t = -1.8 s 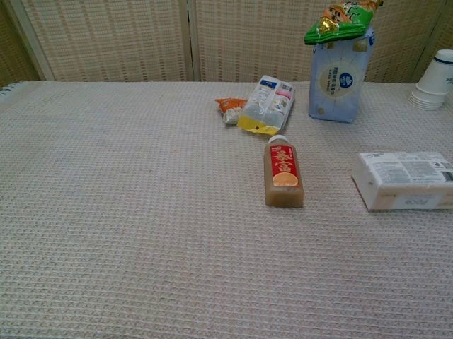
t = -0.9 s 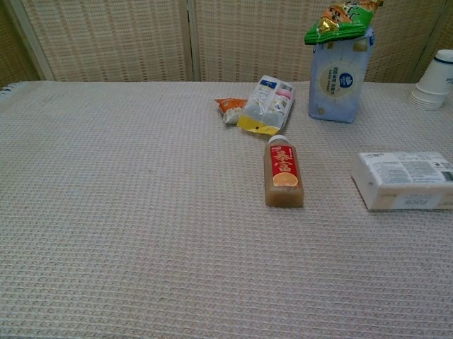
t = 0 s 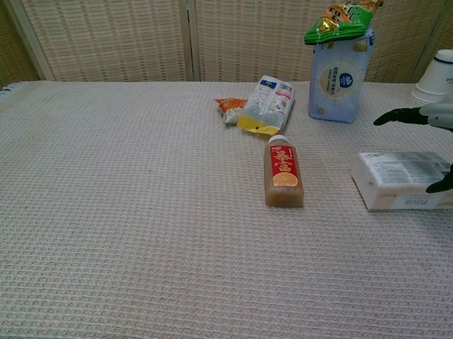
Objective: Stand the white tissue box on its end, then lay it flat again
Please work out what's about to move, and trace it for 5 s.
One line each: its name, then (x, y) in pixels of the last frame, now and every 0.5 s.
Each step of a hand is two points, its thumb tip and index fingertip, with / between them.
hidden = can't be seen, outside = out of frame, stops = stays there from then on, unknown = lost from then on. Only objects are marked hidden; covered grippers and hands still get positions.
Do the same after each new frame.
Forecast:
white and peach tissue pack: (408, 180) (408, 180) (409, 181) (407, 177) (395, 155) (392, 155) (400, 168) (408, 168) (413, 169) (415, 168) (417, 168)
black and grey robot hand: (427, 191)/(374, 124) (412, 197)/(364, 136) (402, 202)/(361, 149) (394, 196)/(362, 149) (388, 157)/(370, 113) (396, 147)/(383, 105) (405, 165)/(393, 119) (418, 170)/(409, 121) (425, 178)/(413, 120) (427, 184)/(408, 119) (438, 180)/(415, 113)

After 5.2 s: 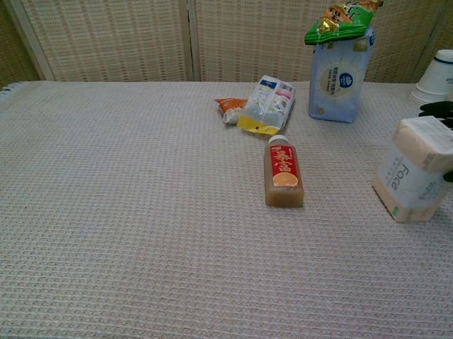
white and peach tissue pack: (418, 169) (418, 169) (418, 169) (418, 169) (418, 169) (417, 168) (410, 157) (384, 119) (399, 131) (386, 155) (383, 173)
black and grey robot hand: (443, 177)/(420, 108) (452, 157)/(413, 81) (452, 158)/(426, 83) (447, 174)/(389, 107) (449, 167)/(395, 101) (445, 167)/(398, 116) (434, 154)/(400, 108) (418, 119)/(401, 68) (435, 137)/(427, 92) (421, 164)/(412, 119) (418, 185)/(403, 140)

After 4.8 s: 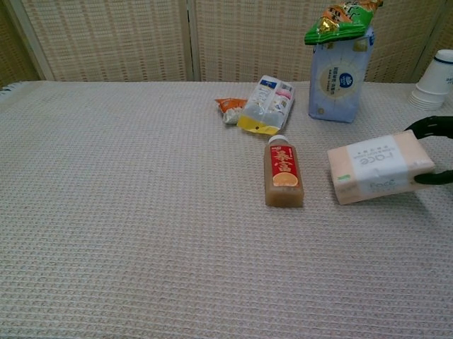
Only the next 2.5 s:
white and peach tissue pack: (380, 167) (388, 181) (391, 182) stops
black and grey robot hand: (415, 179)/(402, 133) (423, 196)/(405, 150) (428, 198)/(406, 151) (436, 203)/(407, 146) (448, 178)/(422, 113) outside

